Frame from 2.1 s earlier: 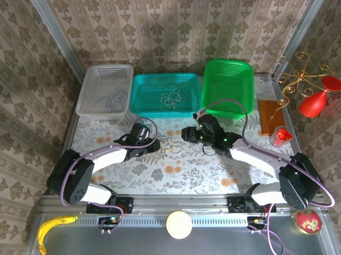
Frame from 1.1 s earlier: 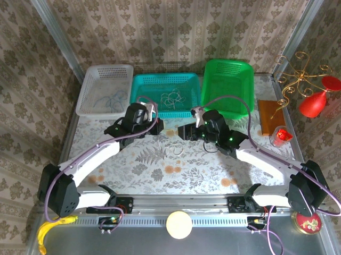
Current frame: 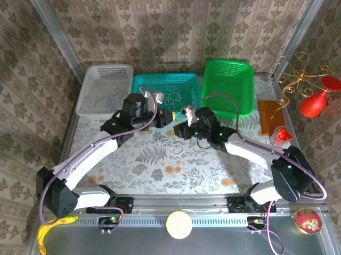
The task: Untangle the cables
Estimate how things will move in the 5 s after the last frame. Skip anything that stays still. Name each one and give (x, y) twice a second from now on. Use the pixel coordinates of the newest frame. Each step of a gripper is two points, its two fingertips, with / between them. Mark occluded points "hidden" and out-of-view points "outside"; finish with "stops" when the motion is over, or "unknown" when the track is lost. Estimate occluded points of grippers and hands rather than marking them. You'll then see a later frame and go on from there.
yellow cable: (177, 121) (177, 121) (180, 121) (182, 122) hidden hidden hidden (215, 103) stops
yellow cable: (175, 138) (177, 134) (182, 146) (184, 153) (184, 153) (184, 153) (184, 153) (184, 153) (187, 146) (192, 128) (190, 123)
robot's left gripper: (175, 115)/(175, 115) (175, 116)/(175, 116) (174, 116)/(177, 116) (163, 117)/(173, 117) (161, 118)/(173, 118) (161, 123)/(175, 123) (158, 125)/(173, 124) (158, 126)/(173, 126) (156, 126)/(171, 126) (159, 126)/(173, 125) (173, 125)/(181, 124)
robot's right gripper: (174, 127)/(178, 126) (173, 123)/(182, 119) (181, 121)/(181, 121) (195, 106)/(196, 106) (213, 89)/(222, 91) (202, 108)/(212, 109) (194, 153)/(203, 150) (186, 158)/(194, 154) (190, 154)/(190, 154) (195, 133)/(195, 133) (191, 127)/(191, 127)

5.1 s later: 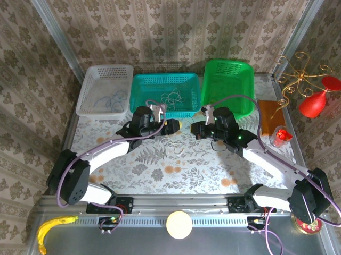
yellow cable: (189, 123) (188, 125) (191, 122) (194, 120) (193, 117) (189, 114) (185, 110) (192, 105) (207, 90) (213, 90) hidden
robot's left gripper: (175, 125)/(181, 124) (181, 121)/(181, 121) (177, 122)/(185, 121) (186, 126)/(188, 126) (186, 118)/(186, 118) (182, 113)/(183, 113) (182, 113)/(182, 113) (182, 114)/(182, 114) (169, 116)/(181, 118) (159, 119)/(173, 119) (152, 127)/(167, 126)
robot's right gripper: (191, 127)/(191, 127) (191, 129)/(191, 129) (193, 127)/(194, 127) (194, 123)/(194, 123) (200, 131)/(202, 132) (203, 132)/(210, 133) (197, 120)/(207, 122) (192, 114)/(196, 116) (217, 91)/(217, 91) (229, 92)/(231, 94) (216, 95)/(228, 100)

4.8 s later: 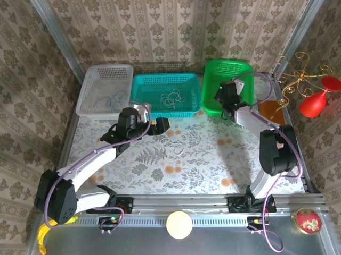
white cable: (172, 146) (172, 146) (172, 146) (172, 139) (174, 123) (175, 116) (176, 111) (175, 104) (159, 81) (155, 83) (153, 103)
robot's left gripper: (155, 123)/(169, 122) (149, 134)/(165, 134) (153, 143)/(164, 145) (159, 140)/(163, 141) (167, 119)/(167, 120) (172, 112)/(172, 112) (172, 110)/(172, 110) (170, 98)/(170, 98) (149, 73)/(150, 73) (144, 72)/(145, 72) (130, 88)/(145, 87)
robot's right gripper: (222, 92)/(233, 97) (205, 106)/(216, 109) (195, 127)/(206, 129) (193, 129)/(203, 130) (188, 131)/(199, 131) (182, 127)/(192, 126) (179, 127)/(189, 127) (179, 130)/(180, 130) (177, 132)/(186, 132) (186, 127)/(197, 126) (201, 129)/(219, 129)

